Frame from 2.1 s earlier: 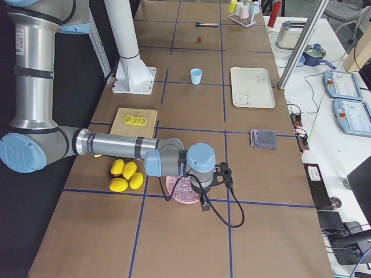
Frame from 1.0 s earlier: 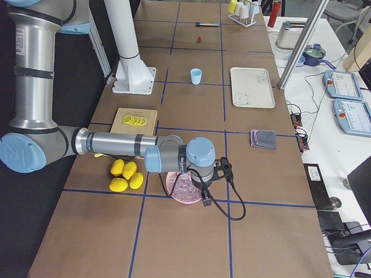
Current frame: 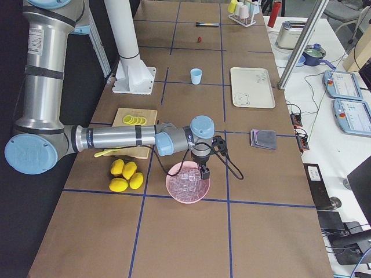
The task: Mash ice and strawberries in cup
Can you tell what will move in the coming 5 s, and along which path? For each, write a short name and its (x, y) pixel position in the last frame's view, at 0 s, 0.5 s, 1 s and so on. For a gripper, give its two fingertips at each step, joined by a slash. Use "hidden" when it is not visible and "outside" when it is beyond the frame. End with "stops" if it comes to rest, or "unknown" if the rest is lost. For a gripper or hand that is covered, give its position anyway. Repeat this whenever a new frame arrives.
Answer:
clear ice cube: (196, 181) (196, 181) (196, 181) (196, 181) (196, 181) (203, 172) (212, 162) (221, 152) (216, 130) (207, 104) (198, 79)
robot's right gripper: (196, 161)/(203, 177) (192, 164)/(199, 179) (191, 168)/(198, 182) (190, 170)/(196, 183) (191, 175)/(193, 181) (191, 175)/(193, 180) (199, 171)/(201, 176) (219, 142)/(221, 147) (219, 104)/(220, 108) (209, 79)/(210, 83) (198, 70)/(198, 73)

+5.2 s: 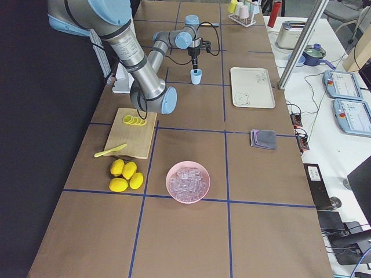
robot's right gripper: (196, 70)/(196, 73) (194, 70)/(194, 73) (194, 70)/(195, 73) (198, 66)/(199, 74) (208, 83)/(213, 93) (207, 115)/(215, 128) (194, 145)/(203, 160) (188, 164)/(197, 178) (187, 167)/(195, 180) (183, 169)/(191, 181) (181, 170)/(188, 182)

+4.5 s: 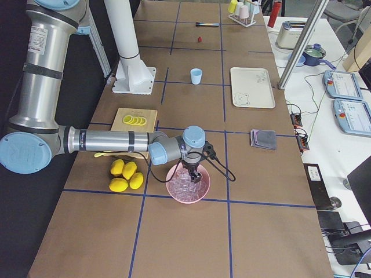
clear ice cube: (190, 182) (190, 182) (190, 181) (192, 180) (199, 168) (207, 137) (210, 97) (204, 80) (198, 67) hidden hidden
robot's right gripper: (183, 168)/(191, 181) (181, 170)/(188, 182) (182, 174)/(186, 180) (184, 175)/(186, 178) (194, 165)/(196, 169) (207, 131)/(208, 134) (207, 93)/(208, 95) (201, 70)/(202, 72) (196, 68)/(196, 69) (195, 69)/(195, 72) (196, 66)/(198, 73)

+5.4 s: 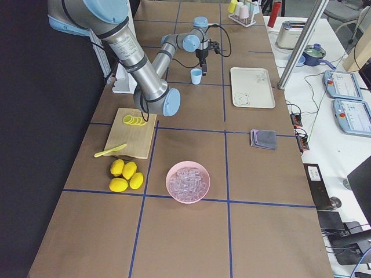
clear ice cube: (190, 191) (190, 191) (190, 191) (190, 191) (190, 191) (190, 191) (190, 191) (190, 190) (198, 160) (205, 131) (212, 102)
robot's right gripper: (209, 71)/(212, 80) (220, 96)/(227, 108) (210, 136)/(220, 150) (191, 163)/(201, 177) (184, 176)/(193, 188) (182, 180)/(189, 191) (182, 184)/(189, 193) (184, 187)/(187, 191) (193, 172)/(196, 176) (210, 132)/(212, 136) (211, 100)/(212, 103)

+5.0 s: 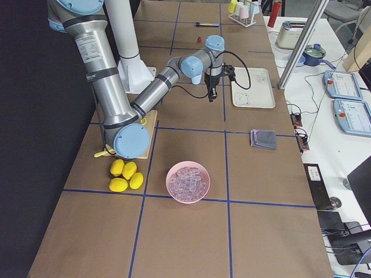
clear ice cube: (212, 101) (207, 87) (202, 74) (199, 67) hidden hidden hidden hidden hidden hidden hidden
robot's left gripper: outside outside outside/(205, 0) outside/(205, 0) outside/(205, 0) outside outside outside outside/(212, 1) (215, 7)/(212, 11) (209, 23)/(207, 28)
robot's right gripper: (210, 99)/(211, 102) (206, 76)/(206, 78) (199, 66)/(199, 69) (196, 67)/(196, 70) (197, 62)/(197, 71) (212, 68)/(212, 78) (228, 100)/(233, 112) (231, 137)/(238, 153) (205, 174)/(209, 194) (196, 176)/(199, 196) (196, 175)/(199, 196)

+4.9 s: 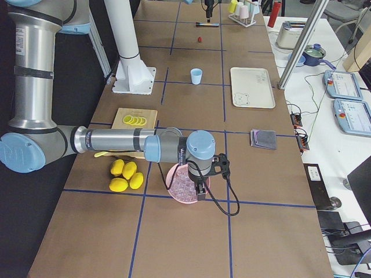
red strawberry: (199, 39) (199, 39) (199, 39) (199, 38) (198, 35) (197, 33) (197, 36) (197, 46) (198, 59) hidden hidden
robot's left gripper: (211, 18)/(209, 23) (204, 31)/(202, 37) (201, 35)/(199, 41) (201, 37)/(199, 42) (200, 39)/(200, 41) (198, 34)/(197, 36) (198, 32)/(197, 34) (197, 44)/(197, 46) (198, 60)/(198, 62) (198, 64)/(199, 67) (200, 60)/(200, 67)

